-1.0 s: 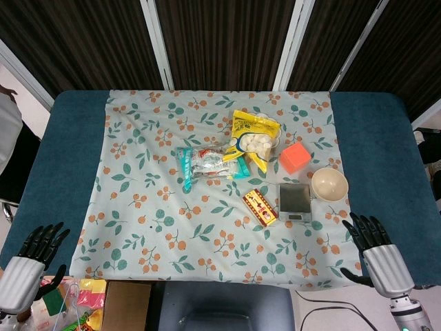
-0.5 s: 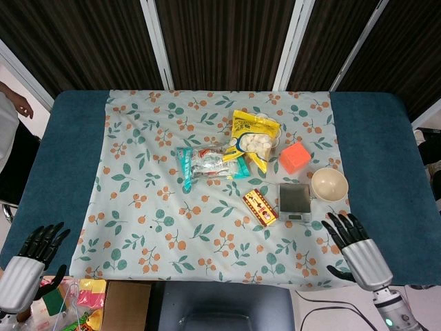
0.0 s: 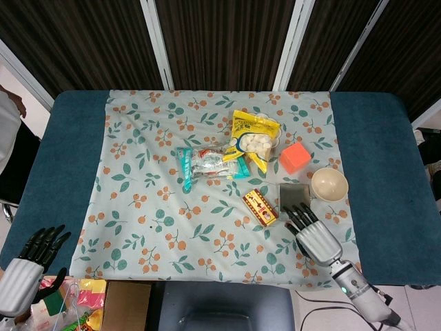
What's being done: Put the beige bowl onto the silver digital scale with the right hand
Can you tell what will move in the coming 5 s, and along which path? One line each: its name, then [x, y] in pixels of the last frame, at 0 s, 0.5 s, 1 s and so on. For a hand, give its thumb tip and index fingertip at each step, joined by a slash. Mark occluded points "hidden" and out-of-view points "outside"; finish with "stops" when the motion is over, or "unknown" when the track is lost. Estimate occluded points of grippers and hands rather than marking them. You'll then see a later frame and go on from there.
beige bowl: [329, 185] [329, 185] [329, 185] [329, 185] [329, 185] [329, 185] [329, 185] [329, 185] [333, 185] [327, 185] [307, 187]
right robot hand: [302, 251]/[285, 225] [299, 235]/[287, 214] [293, 231]/[283, 214] [292, 231]/[282, 214] [291, 231]/[281, 214] [295, 228]/[285, 212] [309, 217]/[301, 197] [327, 210]/[323, 185] [320, 202]/[320, 186] [310, 198]/[310, 185] [292, 203]/[290, 191]

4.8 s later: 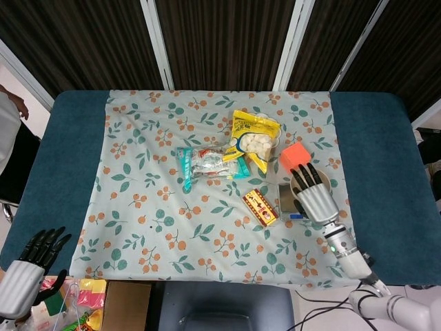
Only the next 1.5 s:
beige bowl: [311, 185] [301, 188] [292, 185] [292, 185]
right robot hand: [295, 201]/[294, 188] [288, 206]/[286, 194] [293, 212]/[285, 194] [306, 209]/[297, 189]

